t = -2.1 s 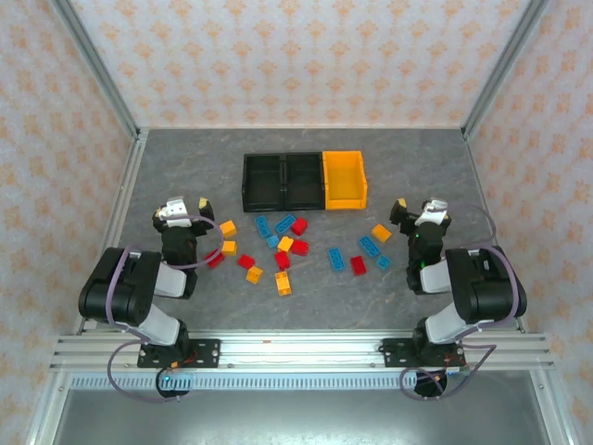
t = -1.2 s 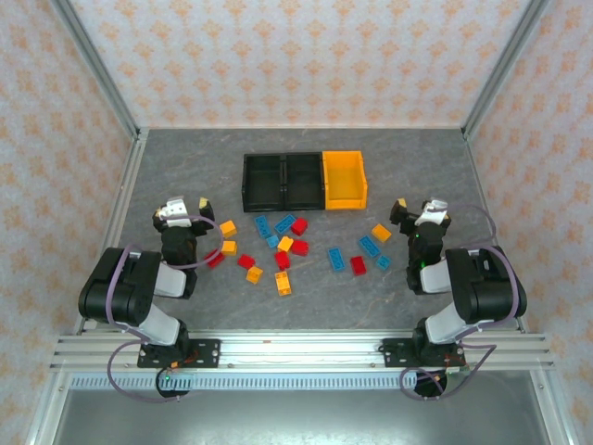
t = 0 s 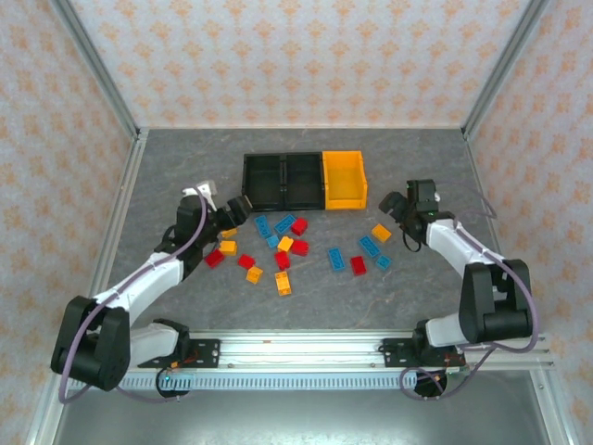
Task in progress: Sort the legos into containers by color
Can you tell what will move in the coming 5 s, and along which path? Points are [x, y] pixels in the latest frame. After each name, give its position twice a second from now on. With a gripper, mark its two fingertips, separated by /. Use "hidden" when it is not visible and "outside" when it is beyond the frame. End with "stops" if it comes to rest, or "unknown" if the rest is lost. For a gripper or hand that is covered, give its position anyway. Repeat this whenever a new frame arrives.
yellow lego brick: [381, 233] [381, 233] [380, 224] [380, 215] hidden hidden hidden hidden [344, 186] stops
robot's left gripper: [223, 209]/[244, 200] [230, 241]/[251, 234] [234, 246]/[255, 239] [239, 247]/[259, 240] [254, 232]/[275, 227] [252, 234]/[274, 229] [250, 237]/[272, 232] [240, 240]/[262, 233] [220, 236]/[244, 227] [211, 232]/[236, 222] [221, 229]/[232, 225]
robot's right gripper: [389, 205]/[412, 225] [374, 223]/[396, 240] [379, 229]/[395, 240] [379, 222]/[392, 232] [358, 174]/[371, 185] [339, 169]/[351, 180] [337, 172]/[350, 185] [334, 165]/[350, 179] [327, 196]/[347, 201] [315, 222]/[335, 221] [315, 223]/[335, 222]

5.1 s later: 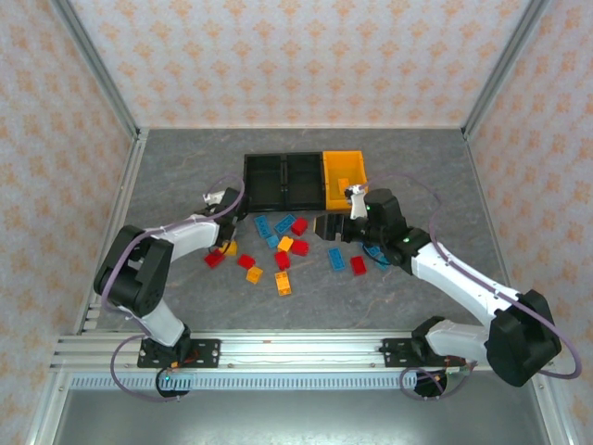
yellow lego brick: [344, 186] [344, 186] [344, 186] hidden hidden hidden hidden [341, 172] stops
long blue lego brick: [335, 259] [335, 259] [335, 259] [335, 259] [335, 259] [335, 259] [335, 259] [335, 259] [335, 259] [332, 253] [316, 223]
robot's left gripper: [220, 229]/[232, 225] [234, 215]/[246, 212] [296, 196]/[308, 196] [336, 186]/[348, 187] [346, 183]/[357, 184] [343, 182]/[361, 183] [327, 190]/[345, 192] [280, 237]/[298, 237] [261, 255]/[278, 252] [260, 257]/[276, 253] [257, 250]/[273, 245]
robot's right gripper: [316, 223]/[335, 222] [320, 221]/[339, 222] [361, 217]/[379, 227] [370, 215]/[387, 228] [377, 211]/[394, 224] [381, 212]/[398, 225] [380, 217]/[399, 230] [350, 235]/[371, 241] [328, 252]/[347, 252] [327, 255]/[337, 254] [307, 210]/[316, 209]

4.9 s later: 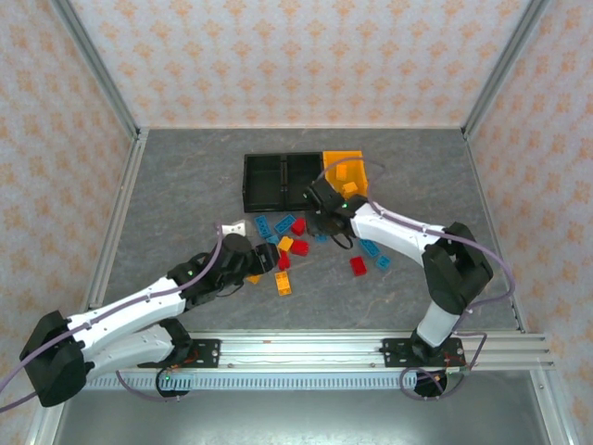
long blue lego brick: [319, 231] [305, 191] [305, 186] [308, 189] stops
robot's left gripper: [258, 254]/[275, 250] [253, 236]/[269, 230] [250, 239]/[267, 232] [249, 238]/[265, 231] [237, 240]/[255, 231] [226, 241]/[247, 233] [237, 245]/[258, 239] [269, 256]/[291, 252] [274, 257]/[295, 254] [275, 256]/[287, 255] [278, 255]/[286, 254]
robot's right gripper: [314, 225]/[323, 224] [298, 179]/[307, 179] [298, 178]/[308, 178] [296, 179]/[311, 179] [298, 160]/[315, 161] [309, 208]/[326, 207] [312, 223]/[331, 222] [350, 214]/[369, 219] stops

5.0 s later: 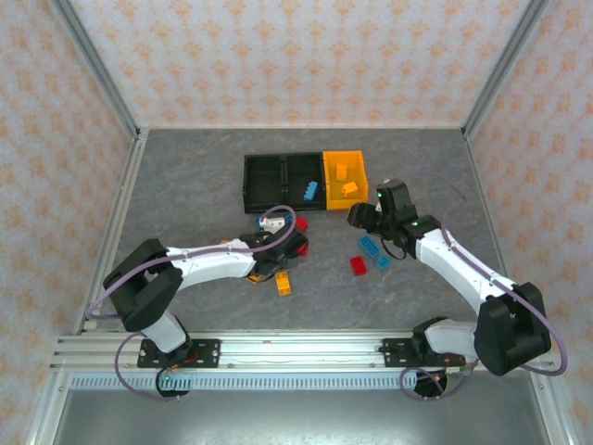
long blue lego brick: [262, 226] hidden hidden [262, 226] [256, 230] [251, 234] stops
robot's left gripper: [278, 255]/[286, 254] [271, 247]/[279, 247] [260, 230]/[267, 228] [256, 195]/[263, 194] [260, 184]/[272, 182] [257, 219]/[276, 217] [261, 220]/[281, 219] [265, 221]/[281, 220] [264, 223]/[278, 222] stops
robot's right gripper: [354, 215]/[372, 221] [351, 216]/[369, 222] [342, 217]/[359, 223] [327, 221]/[343, 225] [331, 221]/[347, 225] stops

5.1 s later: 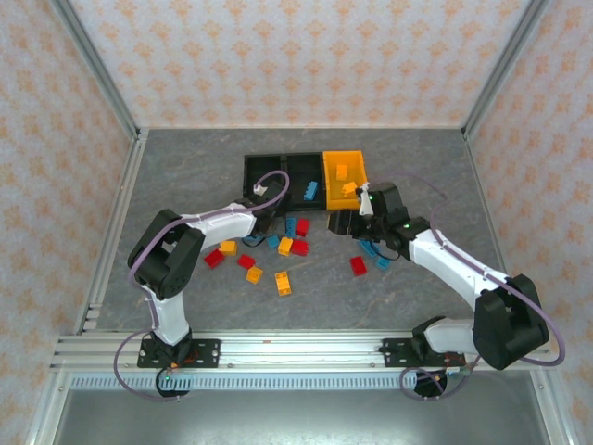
robot's left gripper: [261, 224]/[278, 224] [260, 224]/[278, 224] [264, 224]/[274, 224] [262, 218]/[273, 217] [265, 181]/[276, 180] [261, 179]/[271, 179] [259, 179]/[272, 179] [251, 174]/[273, 173] [217, 214]/[241, 210] [230, 255]/[251, 250] [248, 256]/[267, 251]
robot's right gripper: [331, 223]/[348, 226] [331, 222]/[348, 225] [331, 223]/[349, 226] [331, 222]/[348, 225] [330, 221]/[347, 224] [331, 219]/[348, 222] [332, 219]/[349, 222] [333, 219]/[350, 223] [319, 223]/[338, 224] [338, 239]/[361, 242] [348, 259]/[369, 261]

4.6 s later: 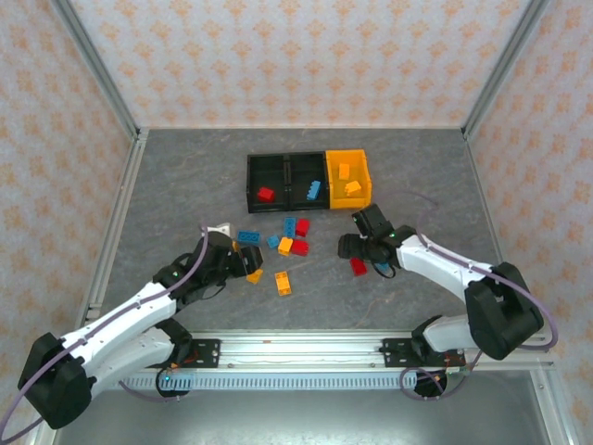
red lego brick: [358, 265] [357, 266] [339, 247] [296, 207] [269, 184] [264, 178] stops
small blue lego brick: [383, 262] hidden hidden hidden [414, 255] stops
robot's left gripper: [238, 258]/[258, 254] [250, 256]/[268, 251] [247, 254]/[265, 248] [232, 258]/[250, 250] [228, 260]/[246, 251] [226, 262]/[245, 252] [214, 258]/[235, 246] [229, 250]/[252, 243] [238, 252]/[259, 246] [254, 256]/[275, 253] [255, 256]/[275, 252]
robot's right gripper: [345, 249]/[368, 251] [348, 263]/[367, 264] [342, 256]/[350, 257] [292, 202]/[300, 203] [256, 174]/[264, 173] [252, 174]/[268, 174] [266, 173]/[284, 172] [301, 219]/[322, 218] [326, 224]/[354, 227] [352, 240]/[385, 244] [359, 247]/[377, 248]

